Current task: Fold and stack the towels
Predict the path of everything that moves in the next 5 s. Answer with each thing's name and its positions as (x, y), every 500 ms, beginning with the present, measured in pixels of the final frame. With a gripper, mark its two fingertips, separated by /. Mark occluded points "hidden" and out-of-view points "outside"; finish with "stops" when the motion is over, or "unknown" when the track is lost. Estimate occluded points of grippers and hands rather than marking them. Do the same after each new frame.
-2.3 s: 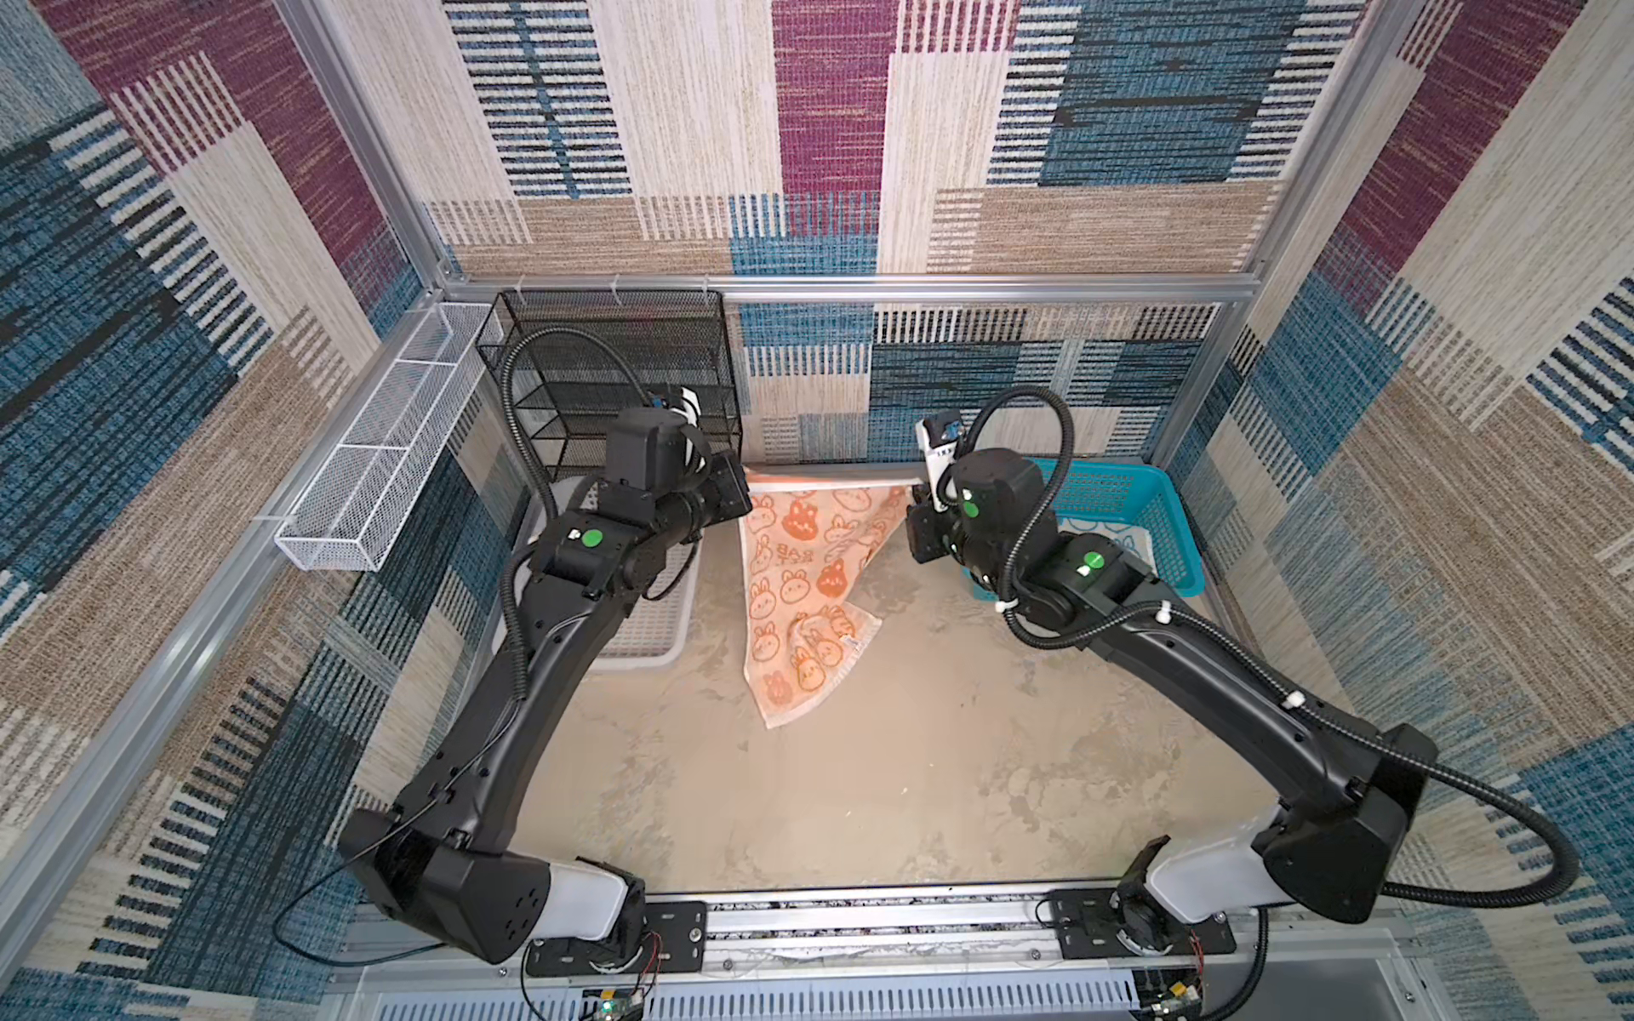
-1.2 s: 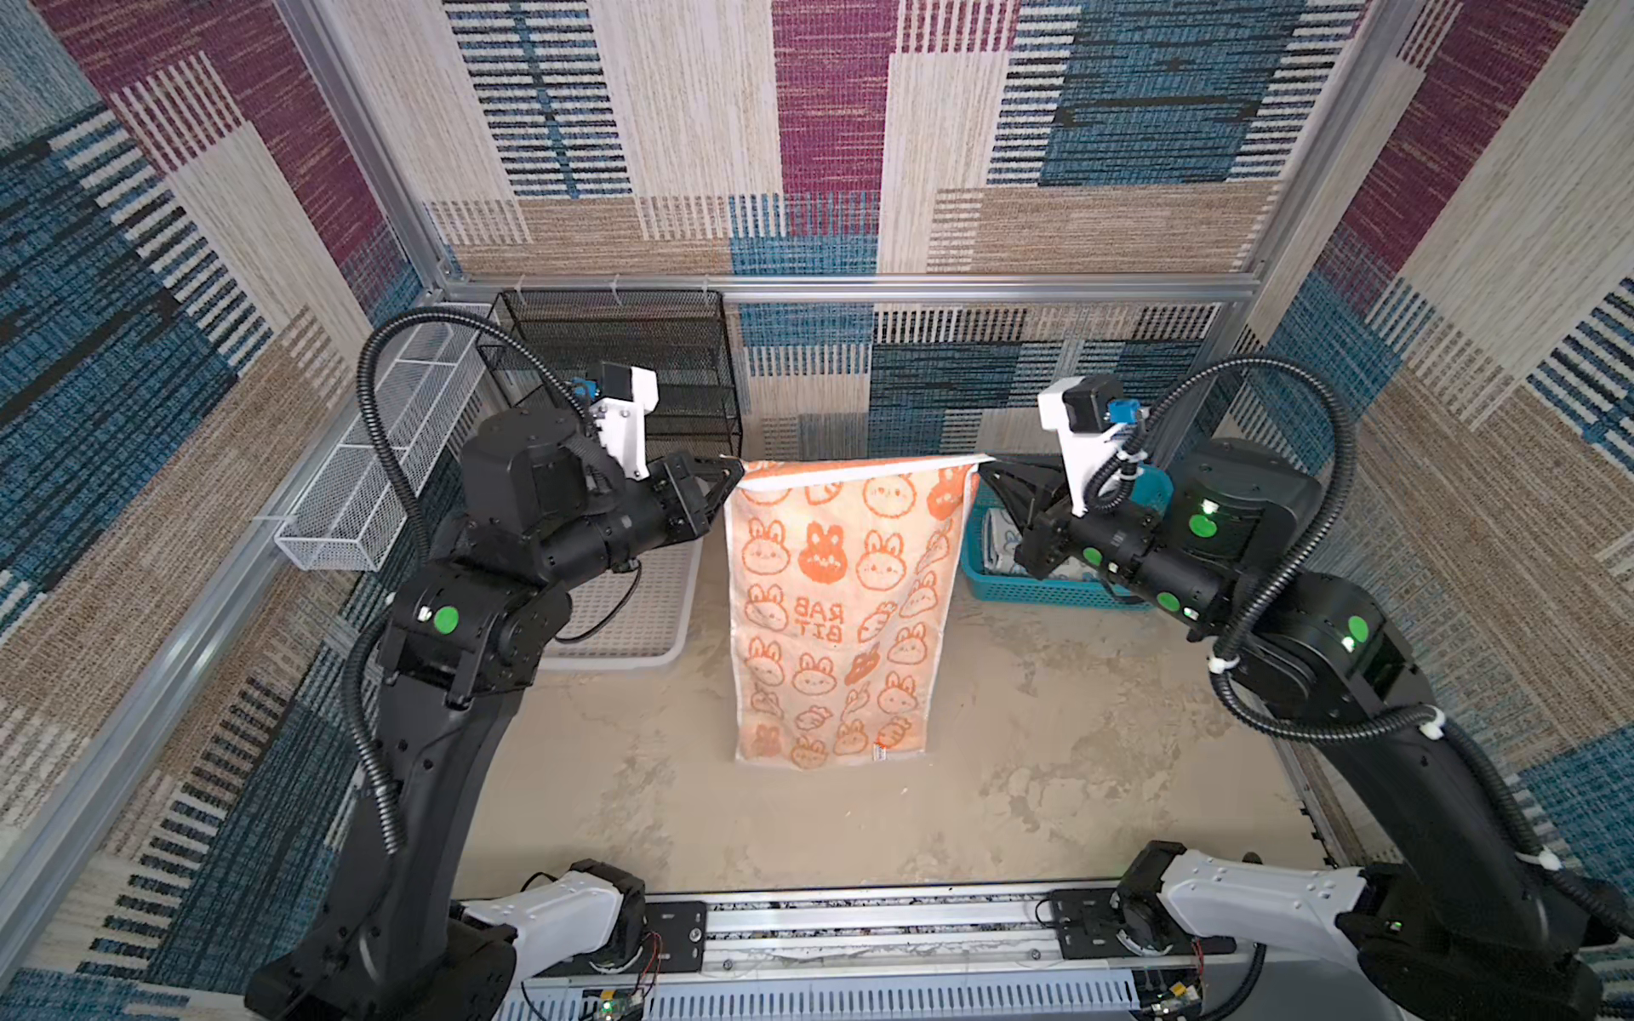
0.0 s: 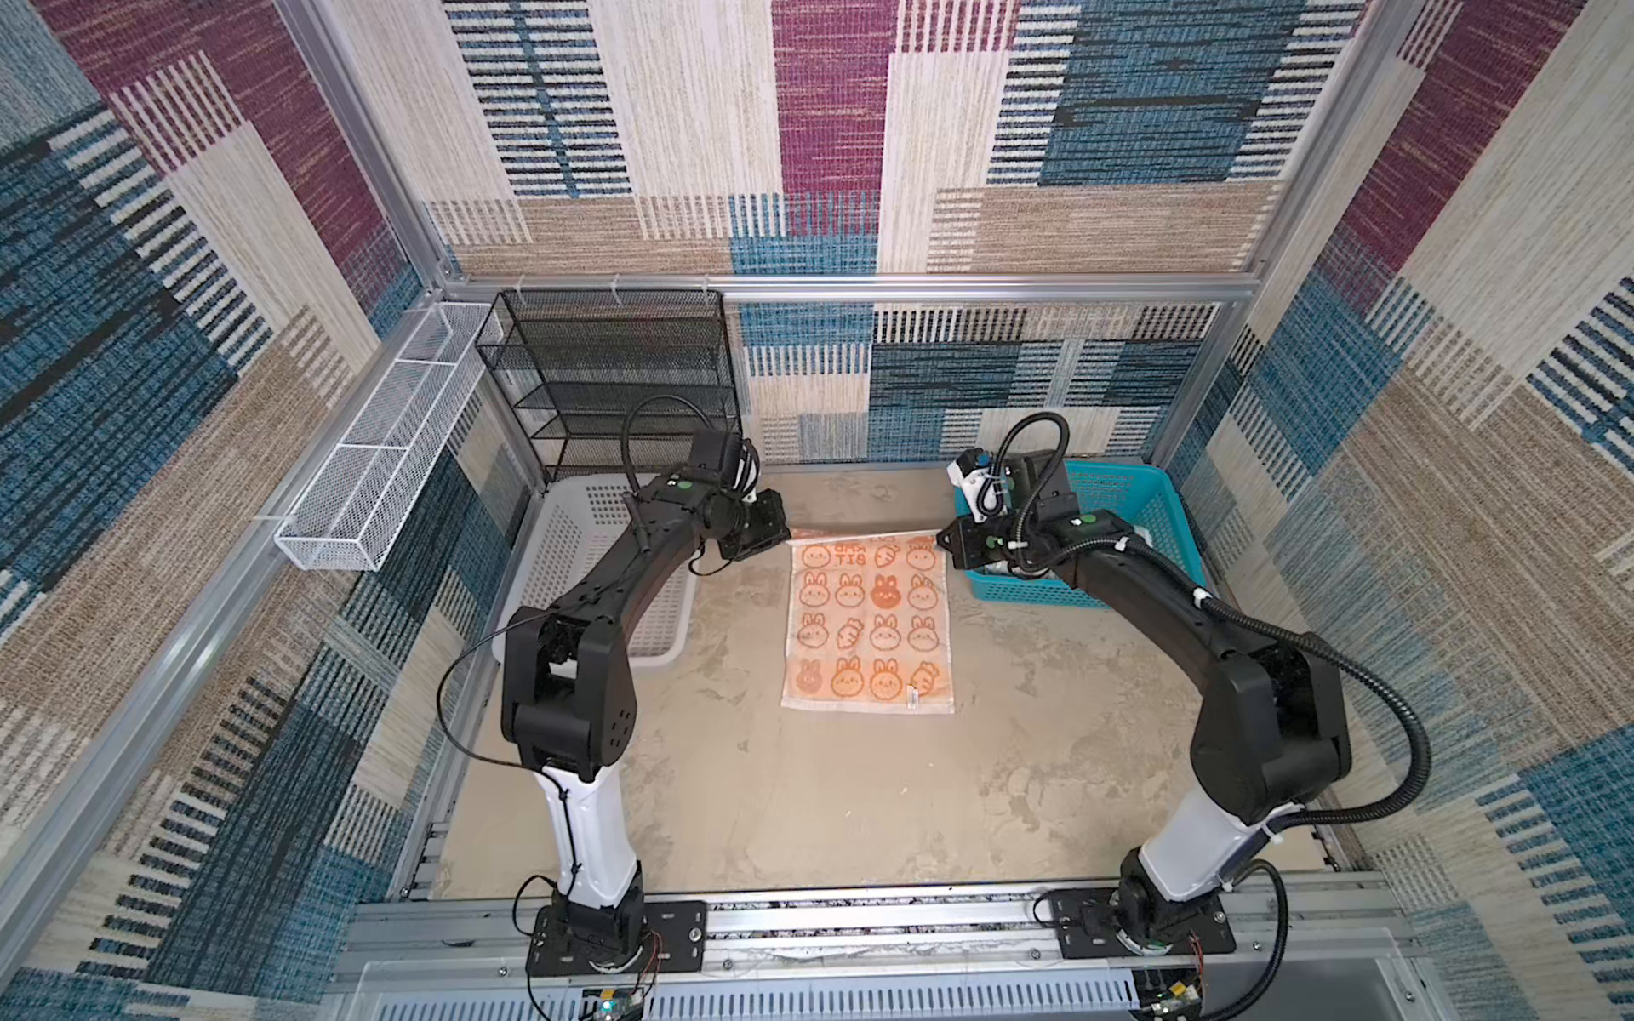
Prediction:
robot's left gripper: (784, 536)/(787, 535) (791, 625)/(793, 624) (796, 629)/(799, 629) (791, 669)/(793, 668) (776, 625)/(778, 624) (767, 658)/(770, 657) (765, 656)/(768, 655) (762, 674)/(764, 673) (757, 677)/(762, 675) (748, 670)/(764, 665) (746, 650)/(802, 634)
robot's right gripper: (941, 539)/(944, 538) (946, 636)/(949, 636) (952, 647)/(955, 646) (938, 680)/(941, 680) (923, 628)/(926, 628) (922, 672)/(924, 671) (918, 668)/(921, 667) (915, 687)/(918, 687) (910, 689)/(917, 688) (909, 694)/(930, 688) (879, 677)/(929, 663)

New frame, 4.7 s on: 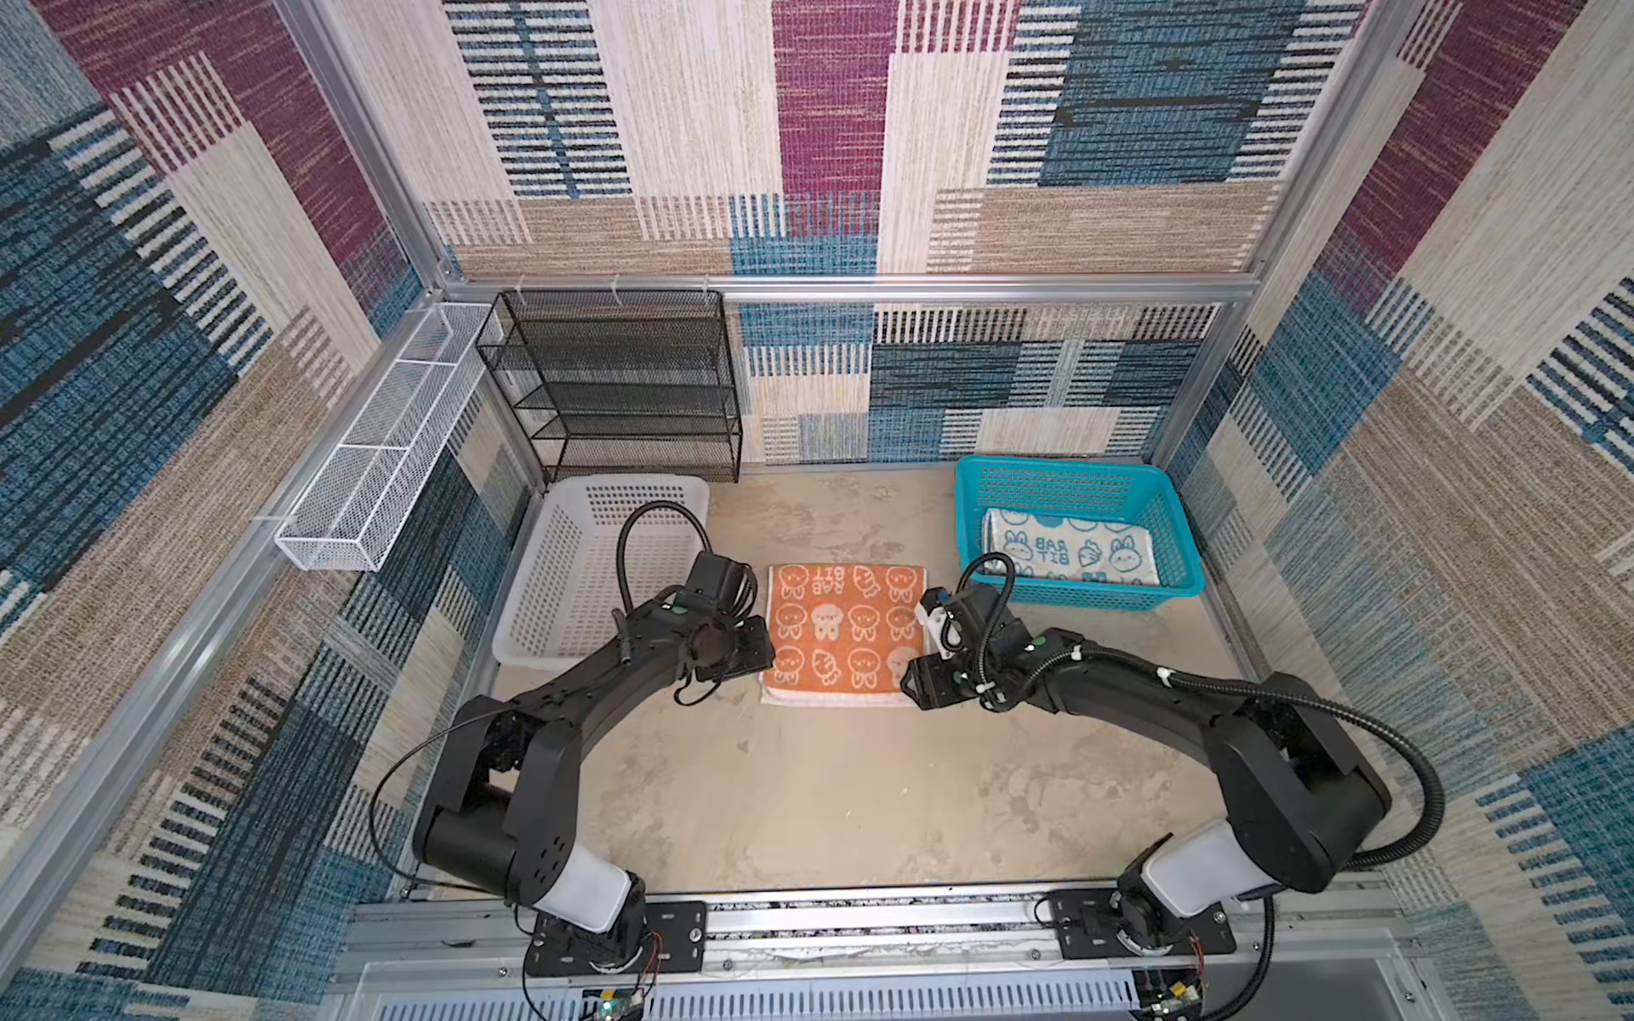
robot's left gripper: (748, 661)/(775, 654) (769, 659)/(820, 637) (780, 677)/(829, 655) (747, 676)/(805, 661) (734, 584)/(797, 582) (760, 577)/(818, 577) (760, 589)/(816, 586) (741, 593)/(796, 586) (747, 594)/(781, 590) (754, 594)/(769, 592) (759, 592)/(761, 592)
robot's right gripper: (901, 687)/(937, 677) (870, 694)/(916, 683) (866, 707)/(908, 694) (871, 699)/(916, 684) (878, 572)/(932, 560) (884, 584)/(919, 575) (892, 581)/(916, 575) (896, 580)/(900, 579) stops

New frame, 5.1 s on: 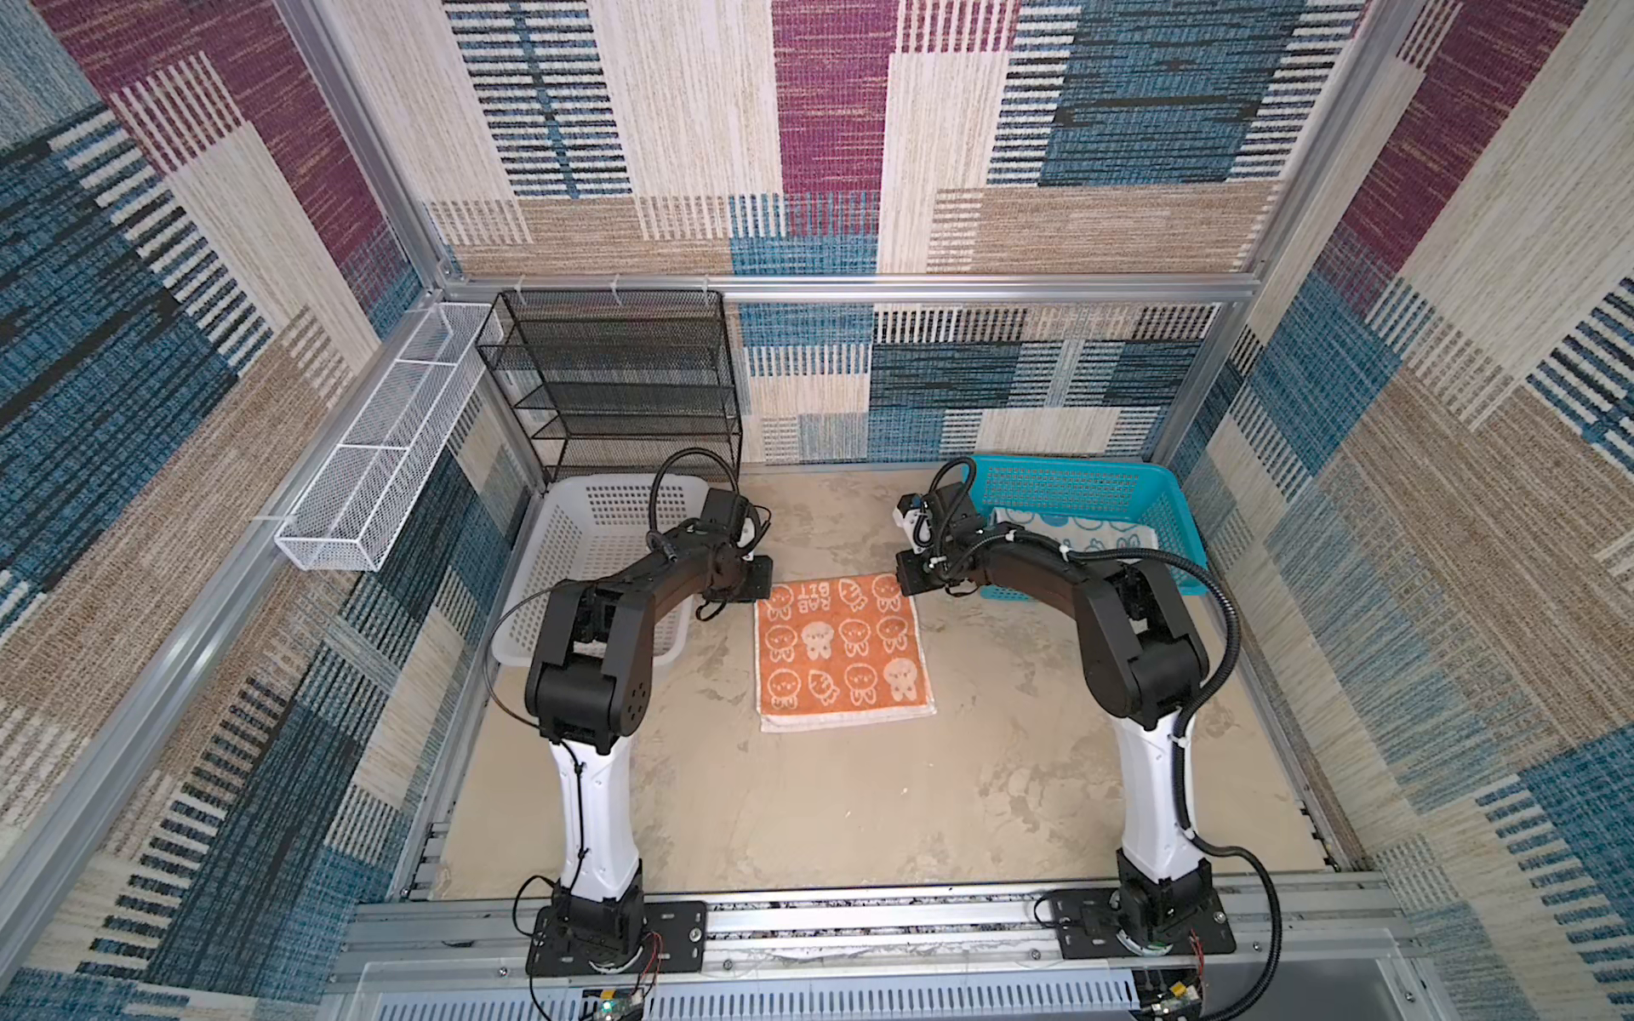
orange bunny towel: (842, 651) (849, 659) (850, 682) (852, 693) (855, 701) (854, 703) (853, 703) (851, 682) (848, 677) stops
robot's left gripper: (759, 589)/(760, 589) (760, 601)/(761, 601) (761, 657)/(763, 657) (765, 675)/(766, 675) (765, 688)/(766, 688) (749, 672)/(784, 671) (782, 674)/(835, 665) (790, 697)/(841, 687) (767, 657)/(823, 650) (805, 675)/(860, 667) (807, 681)/(859, 674)
robot's right gripper: (898, 576)/(900, 576) (913, 582)/(915, 582) (921, 657)/(924, 656) (930, 672)/(932, 671) (932, 714)/(935, 713) (918, 709)/(945, 702) (886, 728)/(926, 718) (875, 732)/(915, 722) (893, 682)/(942, 675) (911, 676)/(953, 676) (908, 677)/(918, 677)

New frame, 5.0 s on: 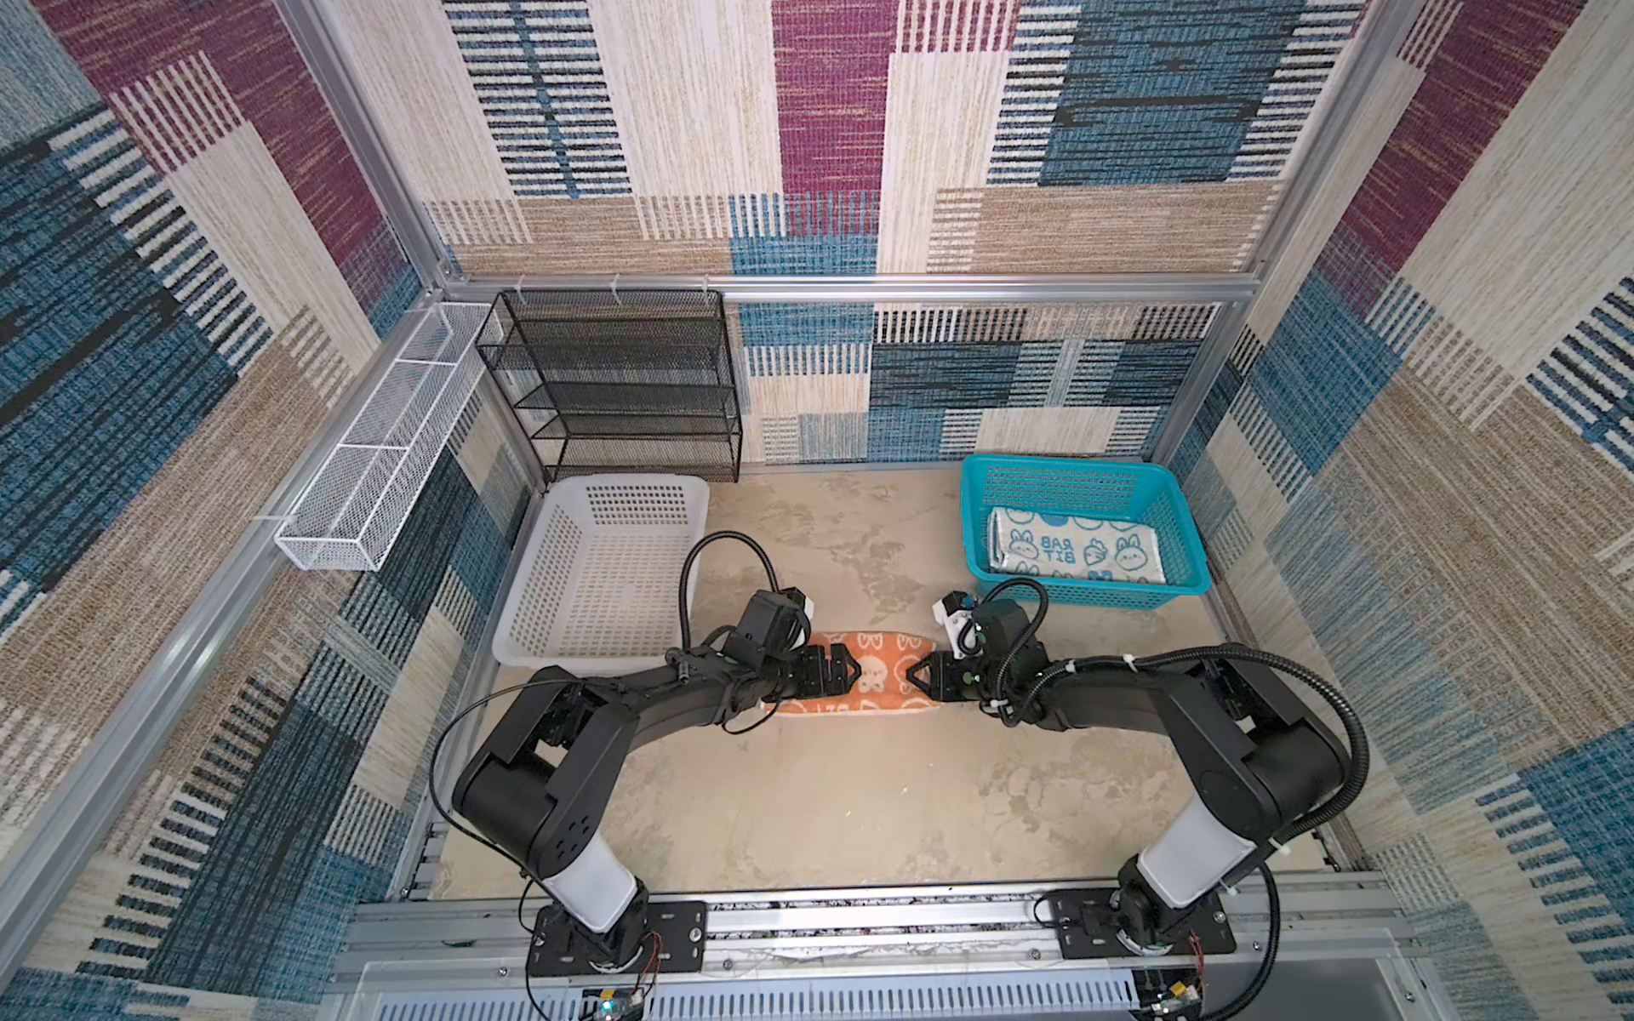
orange bunny towel: (855, 674) (885, 600) (914, 526) (966, 526) (1001, 525) (1029, 528) (1059, 537) (1073, 539) stops
robot's left gripper: (807, 681)/(859, 674) (799, 645)/(856, 639) (820, 518)/(882, 518) (865, 508)/(925, 511) (881, 510)/(940, 517) (884, 513)/(942, 522) (883, 521)/(941, 531) (883, 520)/(941, 530) (877, 520)/(935, 530) (798, 505)/(859, 510) (666, 571)/(725, 556)
robot's right gripper: (907, 677)/(919, 677) (913, 623)/(916, 623) (949, 508)/(952, 508) (1016, 519)/(1019, 520) (1060, 528)/(1064, 528) (1100, 538)/(1104, 539) (1121, 541)/(1125, 541) (1129, 534)/(1147, 537) (1113, 520)/(1151, 526) (1065, 473)/(1127, 479) (931, 505)/(984, 494)

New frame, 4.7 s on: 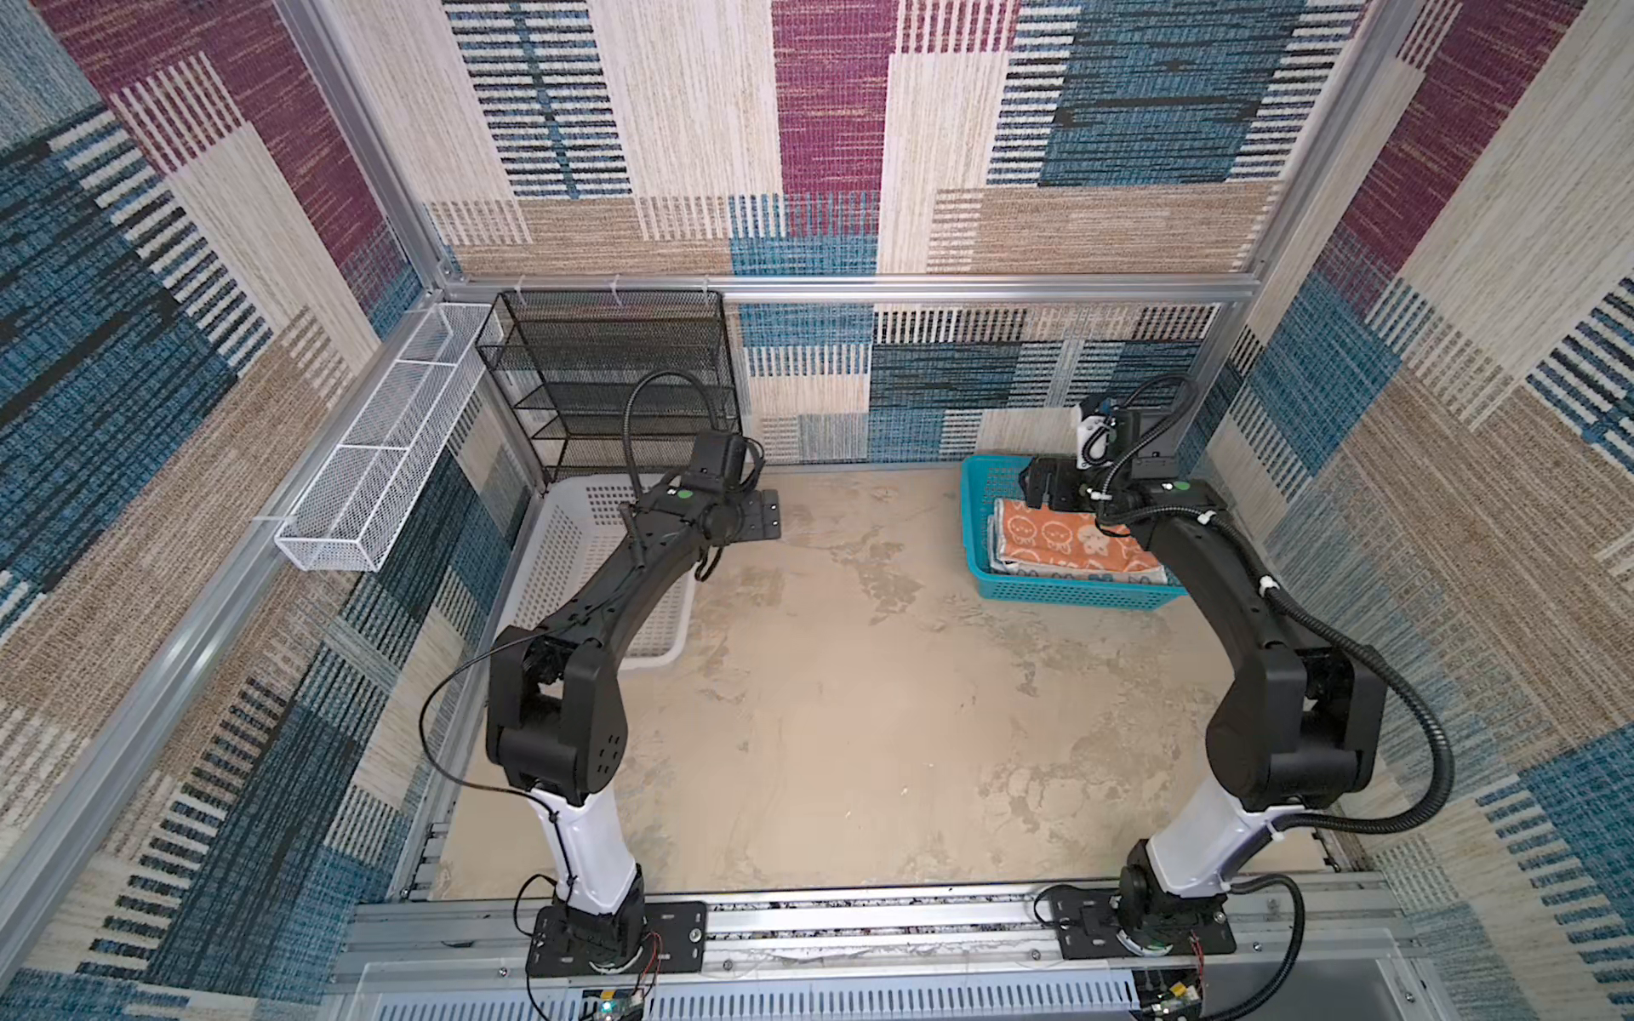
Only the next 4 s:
white plastic basket: (605, 572) (605, 572) (725, 569) (766, 572) (766, 572) (766, 572) (770, 572) stops
robot's left gripper: (711, 522)/(773, 517) (696, 581)/(753, 567) (802, 577)/(858, 571) (829, 557)/(888, 556) (659, 553)/(727, 549) (565, 655)/(634, 638) (595, 624)/(658, 612) (611, 619)/(673, 613) (614, 618)/(676, 613)
robot's right gripper: (1018, 477)/(1078, 479) (927, 510)/(980, 498) (944, 511)/(1001, 500) (968, 515)/(1028, 506) (1000, 555)/(1065, 556) (1050, 607)/(1121, 615) (1060, 605)/(1129, 611) (1062, 591)/(1129, 597) (1060, 591)/(1127, 597)

